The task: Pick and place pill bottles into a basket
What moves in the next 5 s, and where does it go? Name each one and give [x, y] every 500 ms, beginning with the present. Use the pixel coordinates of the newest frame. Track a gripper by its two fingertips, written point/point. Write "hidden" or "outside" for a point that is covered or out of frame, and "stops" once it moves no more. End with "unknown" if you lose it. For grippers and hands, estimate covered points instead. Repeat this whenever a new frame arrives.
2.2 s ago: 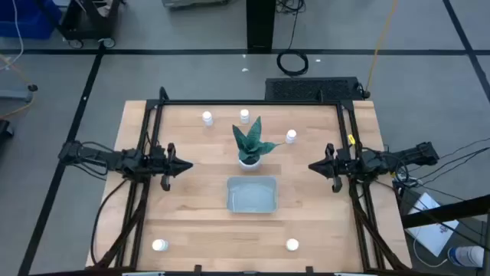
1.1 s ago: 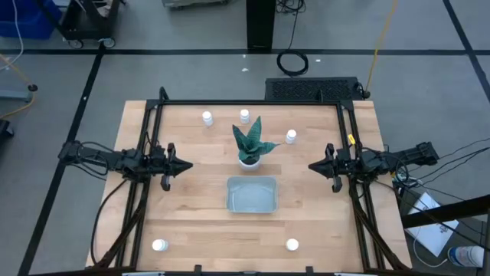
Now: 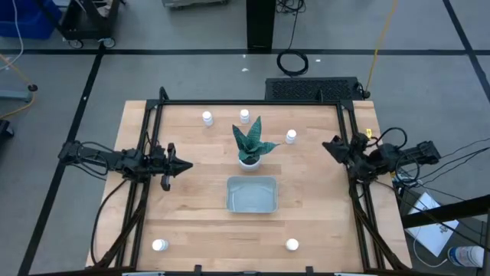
white pill bottle: [291, 136] [291, 136] [291, 136] [291, 136] [291, 136] [291, 136] [291, 136] [291, 136] [291, 136] hidden [292, 126]
robot's right gripper: [325, 141]/[325, 141] [322, 122]/[322, 122] [288, 121]/[288, 121] [285, 119]/[293, 113] [285, 127]/[293, 118] [287, 136]/[295, 128] [287, 137]/[295, 130] [286, 135]/[294, 128] [288, 134]/[293, 129] [289, 135]/[293, 131] [293, 125]/[298, 121]

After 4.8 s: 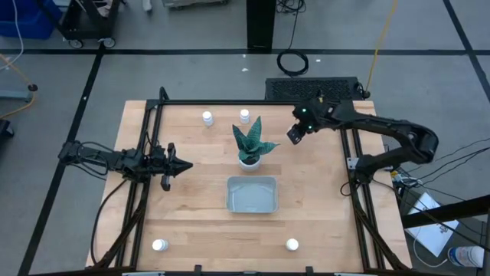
white pill bottle: [291, 131] [294, 119] [297, 122] [256, 174] [205, 239] [208, 184] [218, 137] stops
robot's right gripper: [291, 130]/[295, 126] [298, 116]/[302, 113] [307, 118]/[307, 115] [319, 136]/[314, 131] [297, 148]/[297, 148] [292, 142]/[291, 139] [285, 181]/[283, 171] [297, 226]/[295, 213] [291, 235]/[290, 224] [287, 247]/[289, 234] [287, 250]/[294, 232]

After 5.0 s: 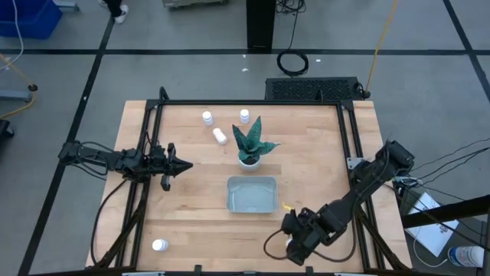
white pill bottle: [292, 245] [292, 245] [292, 245] hidden hidden hidden [279, 219] [273, 196] [269, 185] [266, 187] hidden
robot's right gripper: [287, 250]/[294, 232] [288, 252]/[295, 233] [289, 252]/[295, 234] [290, 253]/[296, 235] [290, 251]/[294, 239] [289, 249]/[291, 241] [282, 226]/[285, 218] [272, 192]/[275, 185] [267, 186]/[269, 178] [264, 192]/[264, 184] [268, 193]/[269, 185]

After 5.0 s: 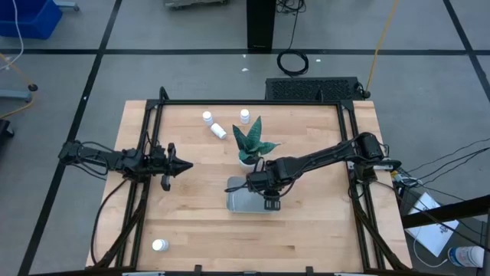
robot's right gripper: [268, 193]/[269, 185] [267, 195]/[267, 185] [266, 195]/[268, 181] [258, 187]/[262, 174] [252, 153]/[256, 141] [260, 101]/[267, 91] [265, 81]/[270, 72] [244, 85]/[249, 77] [244, 105]/[249, 96] [241, 117]/[245, 108] [244, 118]/[249, 108]

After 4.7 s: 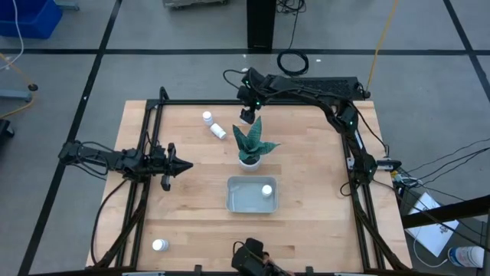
white pill bottle: [244, 117] [244, 117] [244, 117] [244, 117] [244, 117] [244, 117] hidden hidden hidden hidden [250, 127]
robot's right gripper: [241, 116]/[245, 106] [242, 117]/[247, 107] [242, 119]/[247, 110] [242, 120]/[247, 111] [241, 121]/[246, 113] [241, 119]/[244, 113] [241, 118]/[244, 113] [242, 111]/[245, 106] [245, 97]/[249, 92] [245, 97]/[248, 90] [245, 127]/[245, 119]

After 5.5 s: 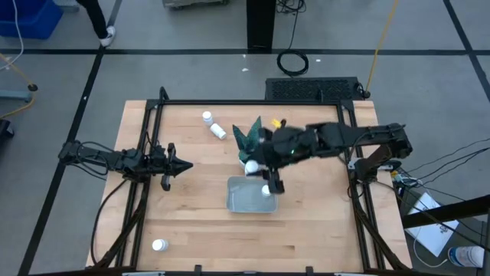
white pill bottle: [252, 169] [254, 185] [258, 193] [262, 200] stops
robot's right gripper: [249, 171]/[248, 161] [246, 189]/[247, 179] [251, 193]/[253, 185] [258, 201]/[259, 194] [260, 201]/[261, 193] [258, 204]/[259, 196] [257, 206]/[258, 194] [261, 189]/[263, 177] [292, 160]/[295, 151] [307, 155]/[309, 146] [315, 166]/[314, 157]

